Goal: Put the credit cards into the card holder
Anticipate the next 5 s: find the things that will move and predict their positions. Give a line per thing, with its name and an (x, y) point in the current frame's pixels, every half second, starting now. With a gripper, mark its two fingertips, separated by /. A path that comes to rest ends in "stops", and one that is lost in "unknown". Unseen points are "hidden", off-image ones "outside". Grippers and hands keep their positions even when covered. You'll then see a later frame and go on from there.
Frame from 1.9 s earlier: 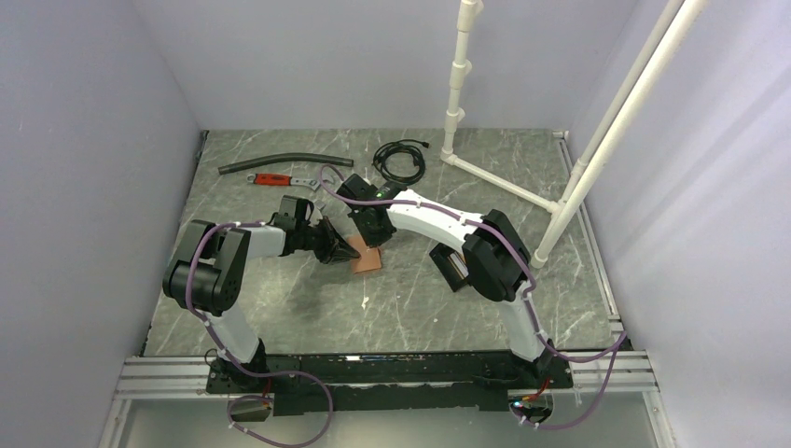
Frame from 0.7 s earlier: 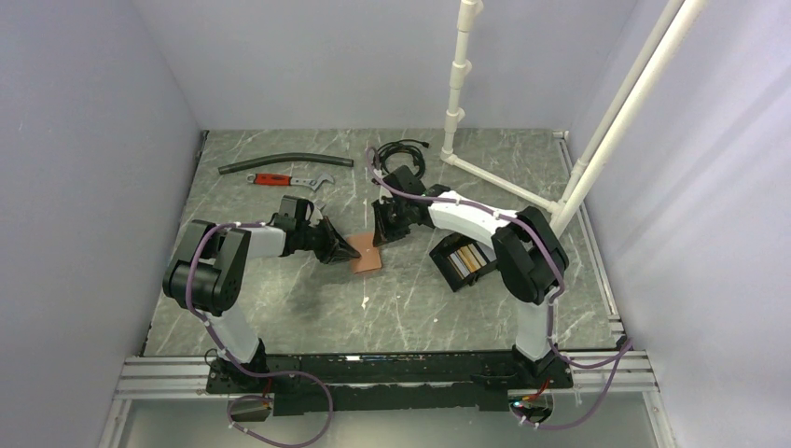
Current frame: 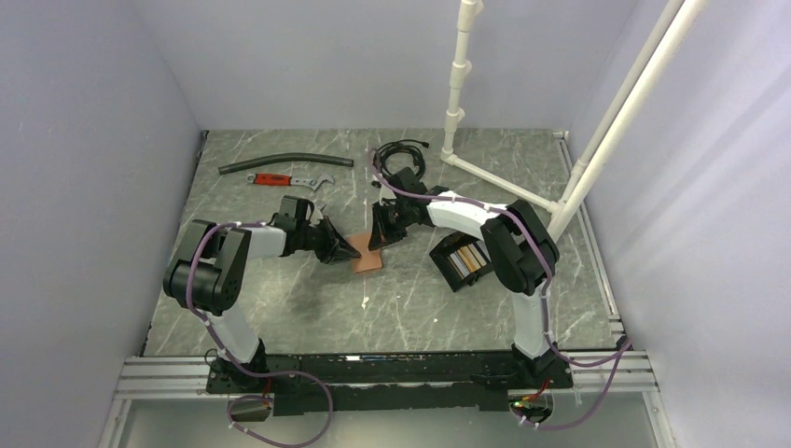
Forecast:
robot's left gripper: (359, 254)/(359, 254) (360, 255)/(360, 255) (360, 255)/(360, 255) (360, 255)/(360, 255) (360, 254)/(360, 254) (360, 254)/(360, 254) (360, 254)/(360, 254) (355, 233)/(355, 233) (362, 234)/(362, 234) stops

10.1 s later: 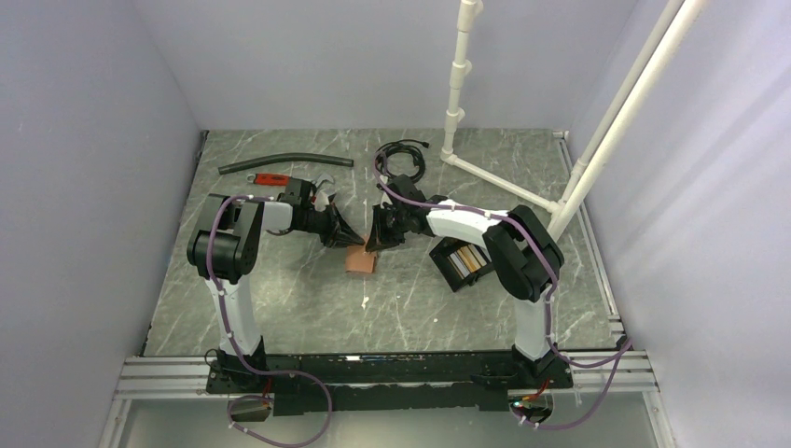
robot's left gripper: (364, 242)/(364, 242) (364, 242)/(364, 242) (364, 242)/(364, 242) (342, 230)/(348, 224) (344, 258)/(350, 253) (347, 258)/(349, 257) (348, 258)/(350, 257) (348, 258)/(349, 257) (346, 257)/(348, 256) (343, 260)/(348, 256) (334, 242)/(346, 235)
robot's right gripper: (367, 250)/(367, 250) (364, 250)/(365, 251) (363, 250)/(363, 250) (363, 249)/(363, 249) (362, 249)/(362, 249) (363, 248)/(363, 248) (358, 247)/(358, 247) (356, 249)/(356, 249) (353, 251)/(353, 251) (354, 252)/(354, 252) (347, 244)/(355, 245)

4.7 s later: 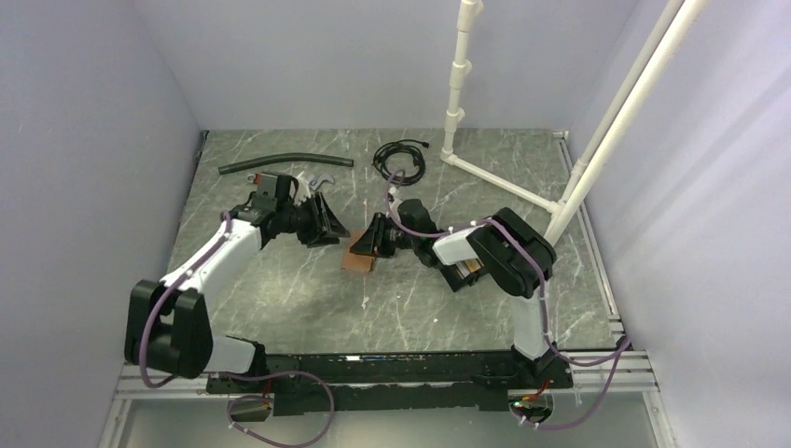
robot's left gripper: (339, 240)/(349, 234) (332, 252)/(345, 244) (342, 253)/(354, 247) (349, 270)/(356, 264) (348, 246)/(352, 243) (359, 243)/(359, 242) (360, 246)/(361, 245) stops
robot's right gripper: (351, 250)/(355, 251) (350, 234)/(363, 233) (355, 255)/(379, 253) (366, 249)/(381, 246) (367, 245)/(373, 242) (370, 248)/(375, 245) (371, 250)/(375, 248) (370, 248)/(376, 245) (374, 246)/(374, 246) (383, 244)/(383, 244) (369, 248)/(369, 248)

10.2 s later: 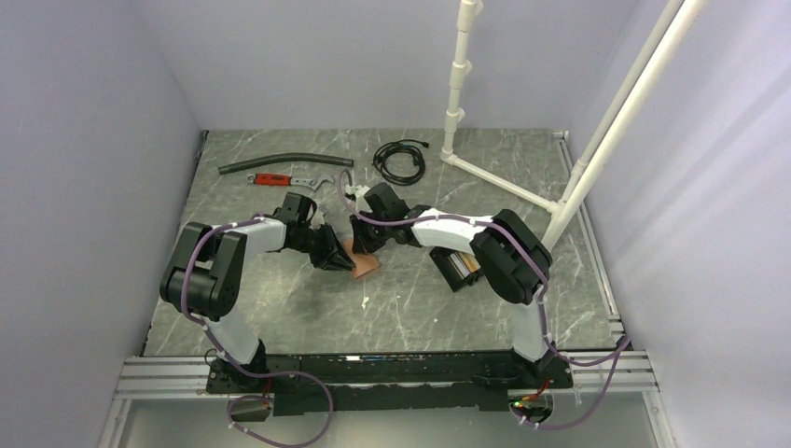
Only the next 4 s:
brown leather card holder: (361, 257) (361, 257) (362, 257) (361, 257) (358, 257) (325, 243) (290, 233) stops
robot's left gripper: (352, 267)/(355, 265) (352, 267)/(355, 265) (353, 268)/(356, 265) (332, 248)/(343, 240) (318, 254)/(332, 245) (306, 252)/(323, 243) (283, 249)/(303, 241) (248, 196)/(275, 194) unknown
robot's right gripper: (355, 254)/(355, 254) (356, 259)/(356, 259) (358, 260)/(358, 260) (354, 243)/(361, 244) (359, 256)/(377, 253) (328, 257)/(340, 254) (287, 229)/(312, 221) (413, 172)/(454, 155) unknown

